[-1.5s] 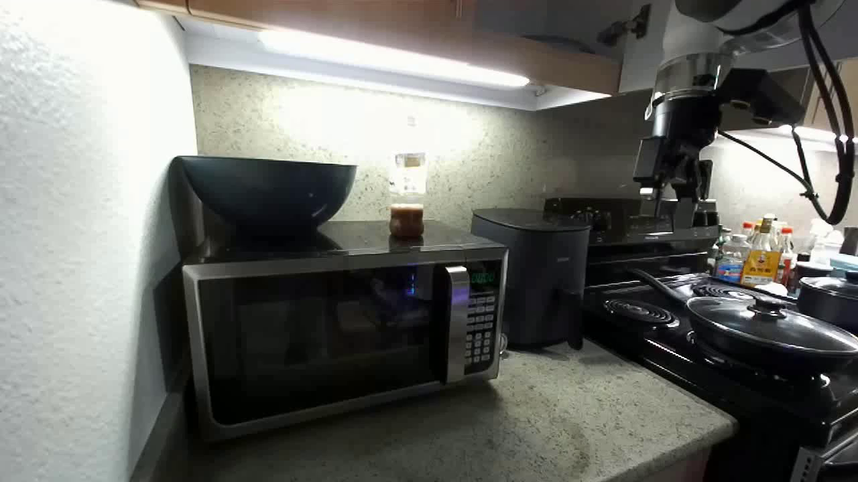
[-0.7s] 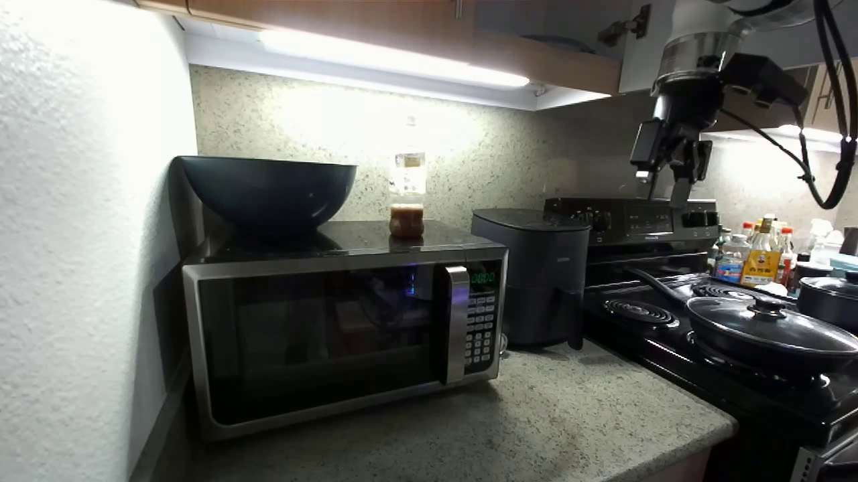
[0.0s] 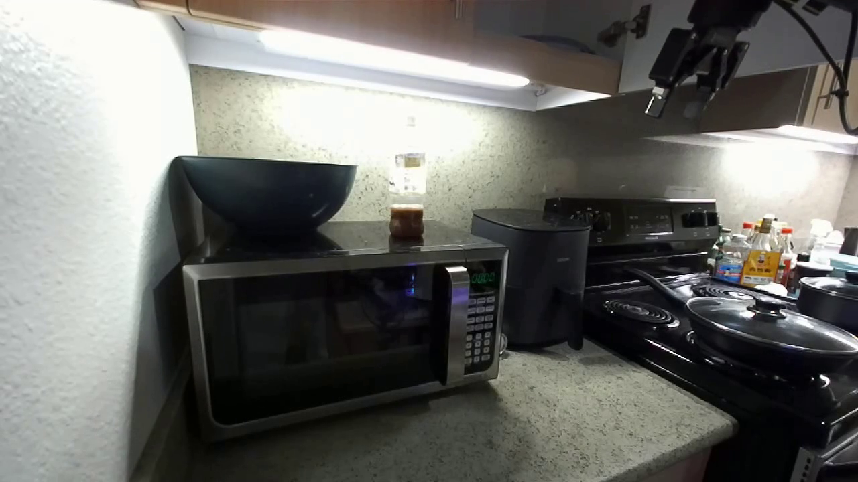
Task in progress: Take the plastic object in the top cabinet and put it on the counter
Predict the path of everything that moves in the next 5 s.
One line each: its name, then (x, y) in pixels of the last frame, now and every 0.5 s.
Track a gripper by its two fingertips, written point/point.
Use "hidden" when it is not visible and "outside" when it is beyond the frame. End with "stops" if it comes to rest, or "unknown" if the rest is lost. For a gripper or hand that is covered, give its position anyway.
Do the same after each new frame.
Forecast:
gripper: (690, 118)/(654, 118) (677, 108)/(637, 106) (661, 51)/(619, 44) (654, 45)/(613, 35) (639, 26)/(599, 11) (624, 28)/(586, 7) (628, 26)/(589, 0) (595, 32)/outside (581, 46)/(553, 3) (580, 60)/(552, 21) (579, 49)/(553, 9)

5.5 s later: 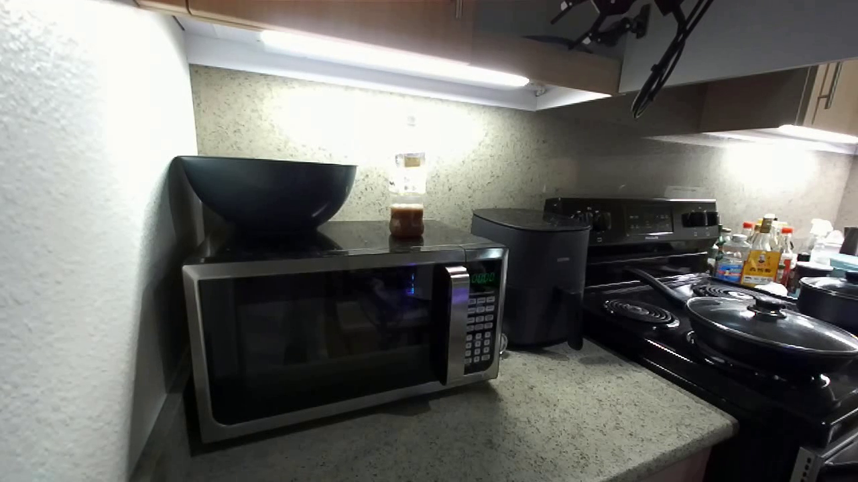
gripper: (569, 48)/(553, 24) (564, 54)/(552, 38) (559, 44)/(558, 43) (559, 43)/(553, 34) (589, 17)/outside (616, 14)/outside (597, 18)/outside (583, 29)/(550, 4) (572, 39)/(539, 15) (562, 50)/(530, 28) (563, 7)/outside

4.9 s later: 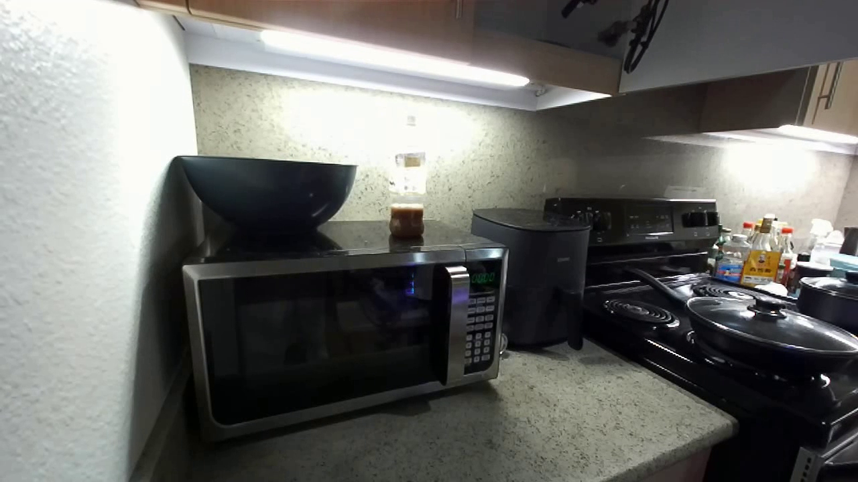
gripper: (562, 16)/outside (551, 43)/(521, 19) (550, 57)/(521, 33) (547, 20)/outside (539, 44)/(510, 20) (541, 46)/(512, 24) (559, 37)/(528, 12) (561, 35)/(529, 8) (561, 35)/(529, 8) (564, 35)/(531, 9) (593, 43)/(556, 31)

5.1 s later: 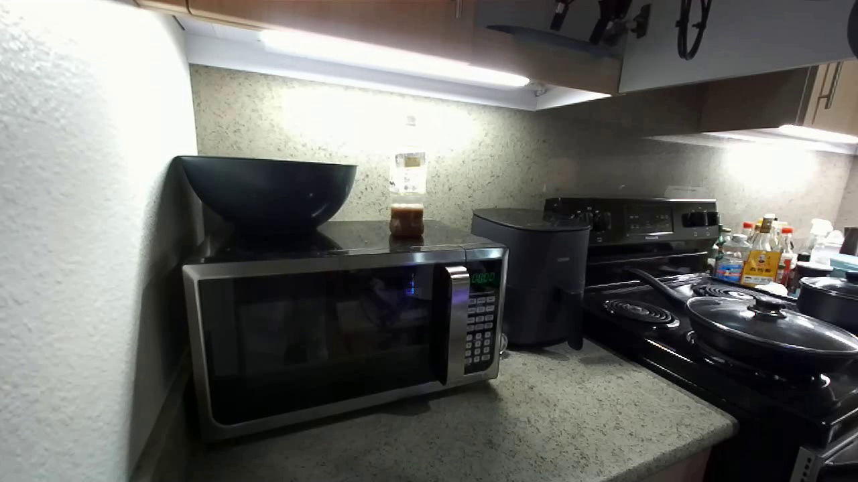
gripper: (593, 43)/(556, 31) (593, 41)/(556, 29) (638, 25)/(598, 19) (637, 16)/(597, 2) outside outside outside outside outside outside outside

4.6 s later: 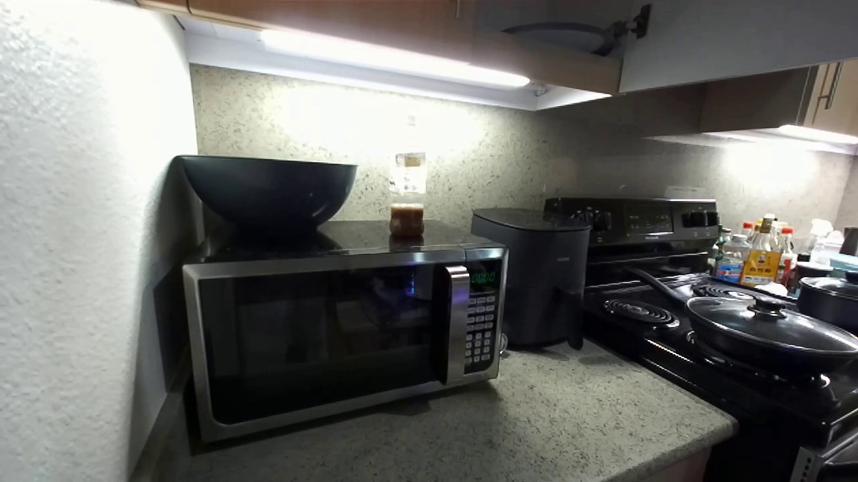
gripper: outside outside outside outside outside (587, 15)/outside outside (594, 12)/outside (620, 26)/(582, 27) (607, 18)/(576, 12) (595, 18)/(565, 10)

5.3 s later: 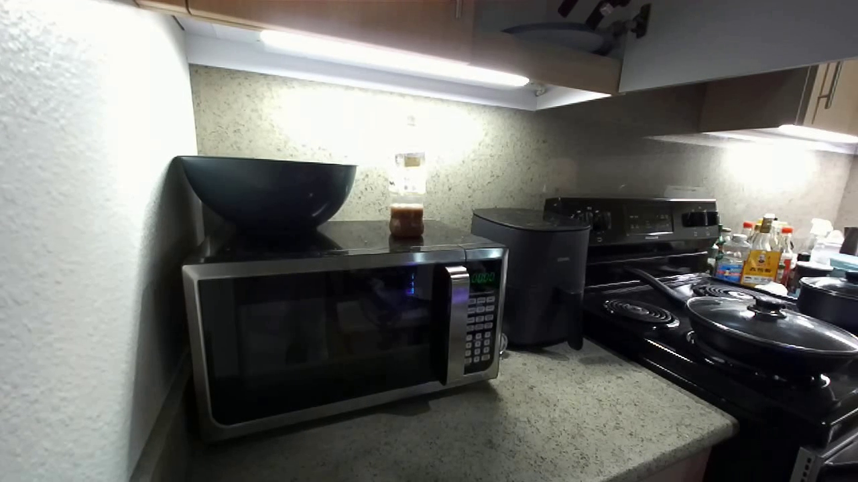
dark plastic ring: (550, 42) (550, 42) (545, 38) (539, 35) (545, 15) (551, 1) (541, 0) (540, 0) (552, 0) (521, 0) (505, 15)
gripper: (588, 28)/(563, 17) (575, 42)/(554, 30) (563, 43)/(550, 34) (556, 20)/(552, 16) outside outside outside outside outside outside outside

